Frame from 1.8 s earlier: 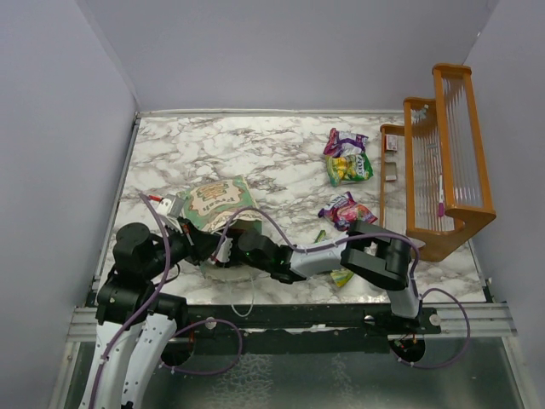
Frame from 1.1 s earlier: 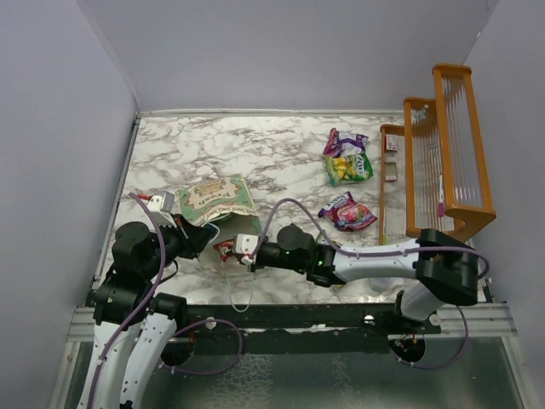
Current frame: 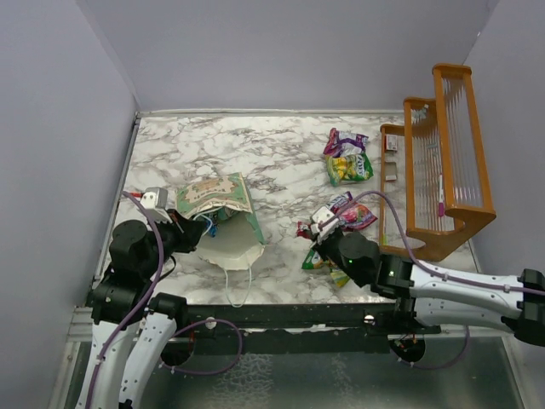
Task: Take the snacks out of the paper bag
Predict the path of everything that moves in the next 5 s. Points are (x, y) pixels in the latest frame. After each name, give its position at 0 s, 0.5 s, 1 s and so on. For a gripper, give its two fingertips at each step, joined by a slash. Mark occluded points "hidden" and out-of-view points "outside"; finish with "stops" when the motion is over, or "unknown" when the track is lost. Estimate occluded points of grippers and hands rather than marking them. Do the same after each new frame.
green patterned paper bag: (221, 221) (221, 221) (221, 221) (220, 221) (219, 220) (214, 218) (212, 218) (210, 218) (208, 219) (201, 219) (197, 218)
robot's right gripper: (307, 228)/(309, 226) (301, 227)/(303, 226) (292, 232)/(305, 213) (255, 270)/(255, 242) (230, 258)/(223, 233) (221, 247)/(207, 229) (217, 234)/(203, 217) (212, 223)/(201, 205) (197, 228)/(188, 207) (183, 233)/(173, 214) (178, 225)/(177, 222)

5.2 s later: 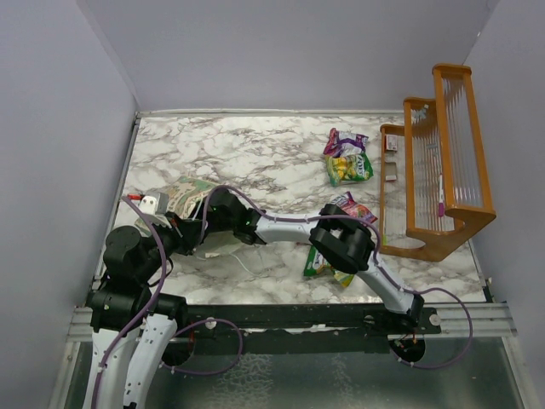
green patterned paper bag: (197, 218) (206, 224) (211, 227) (213, 228) (213, 228) (213, 228) (213, 228) (213, 228) (213, 228) (210, 228) (205, 227)
small blue snack packet: hidden hidden (235, 230) (283, 232) (296, 194) (300, 200) stops
robot's right gripper: (178, 222)/(178, 220) (211, 222)/(211, 220) (229, 222)/(229, 220) (284, 226)/(285, 224) (303, 183)/(304, 182) (305, 193)/(316, 191) (299, 197)/(324, 188) (274, 253)/(283, 228) (241, 277)/(238, 244) (222, 261)/(214, 236) (214, 250)/(208, 225)

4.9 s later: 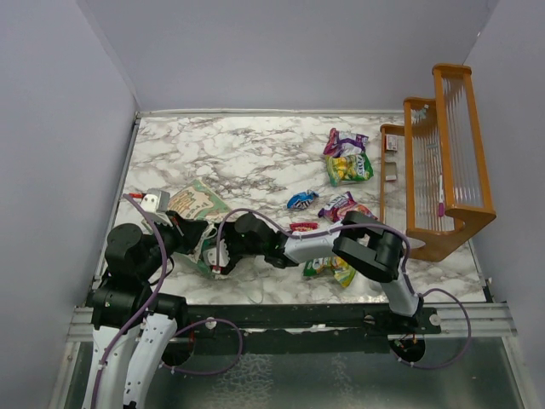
green patterned paper bag: (205, 228) (204, 224) (206, 226) (208, 226) (209, 226) (210, 226) (213, 227) (213, 227) (213, 227) (215, 226) (218, 225)
teal snack pouch: (207, 233) (202, 234) (211, 234) (242, 251) (274, 223) (299, 176) (303, 166) stops
robot's right gripper: (216, 252)/(209, 228) (205, 230)/(204, 223) (216, 231)/(216, 229) (251, 256)/(251, 254) (291, 221)/(292, 218) (303, 170)/(305, 169) (305, 164)/(310, 156) (289, 181)/(307, 165) (253, 238)/(262, 215) (232, 221)/(248, 204) (249, 203)/(250, 202)

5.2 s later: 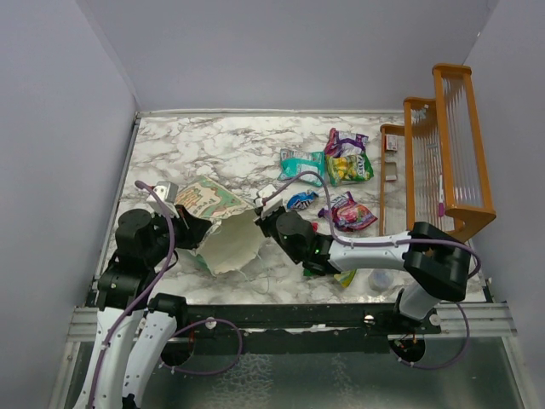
robot's left gripper: (209, 220)/(209, 220) (207, 230)/(207, 230) (228, 233)/(229, 233) (261, 250)/(261, 250) (258, 216)/(259, 216) (250, 219)/(250, 219) (252, 237)/(252, 237) (246, 219)/(246, 219) (246, 214)/(246, 214) stops
robot's right gripper: (255, 206)/(257, 205) (260, 227)/(263, 224) (259, 238)/(278, 221) (282, 221)/(308, 203) (299, 218)/(327, 199) (299, 226)/(326, 206) (281, 265)/(293, 231) (254, 267)/(257, 235) (236, 260)/(236, 245) (219, 234)/(218, 222) (219, 220)/(216, 206)

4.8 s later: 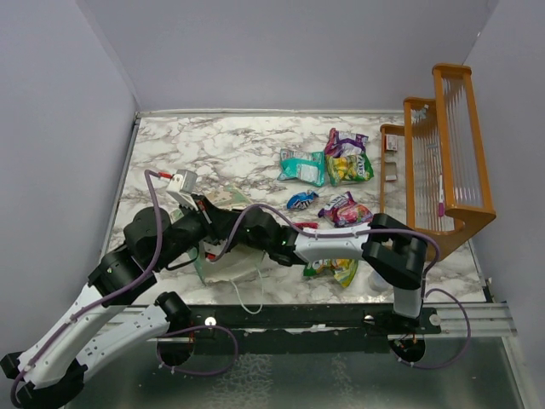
green patterned paper bag: (222, 234) (221, 234) (217, 240) (219, 242) (208, 242) (212, 239) (228, 242) (238, 245) (230, 245) (228, 244) (235, 227)
green and yellow candy pouch: hidden hidden hidden hidden hidden hidden hidden (221, 243) (226, 239) (250, 248) (262, 188)
robot's left gripper: (244, 214)/(244, 214) (246, 213)/(246, 213) (264, 208)/(265, 208) (271, 211)/(271, 211) (268, 213)/(268, 213) (246, 221)/(246, 221) (224, 216)/(224, 216) (228, 207)/(228, 207) (225, 196)/(225, 196) (225, 191)/(225, 191) (222, 178)/(222, 178)
robot's right gripper: (217, 222)/(215, 209) (218, 221)/(213, 203) (212, 231)/(206, 209) (209, 243)/(200, 219) (190, 233)/(187, 217) (194, 225)/(193, 224) (219, 234)/(219, 233) (234, 239)/(234, 237) (234, 236)/(234, 234) (260, 251)/(260, 249) (272, 200)/(273, 198)

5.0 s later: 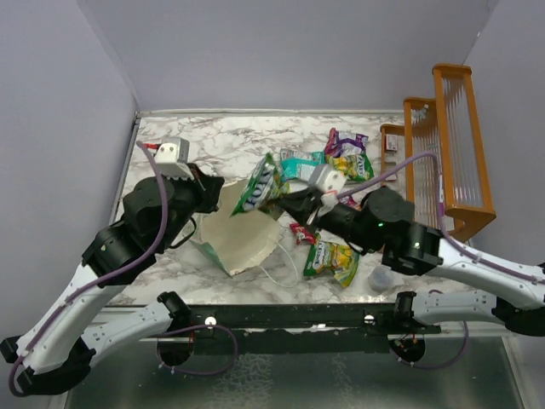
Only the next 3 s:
green patterned paper bag: (235, 227) (253, 199) (231, 173) (206, 186) (199, 195) stops
green and yellow candy pouch: (262, 187) (326, 163) (350, 164) (301, 192) (281, 215) (278, 224) (278, 224)
robot's left gripper: (222, 177)/(222, 177) (248, 141)/(248, 141) (199, 164)/(199, 164) (173, 179)/(173, 179) (156, 200)/(177, 193) (143, 190)/(177, 180) (132, 162)/(168, 159)
robot's right gripper: (273, 198)/(274, 196) (332, 174)/(333, 174) (358, 177)/(360, 176) (308, 204)/(309, 203) (283, 224)/(286, 223) (280, 223)/(305, 207) (350, 175)/(383, 157)

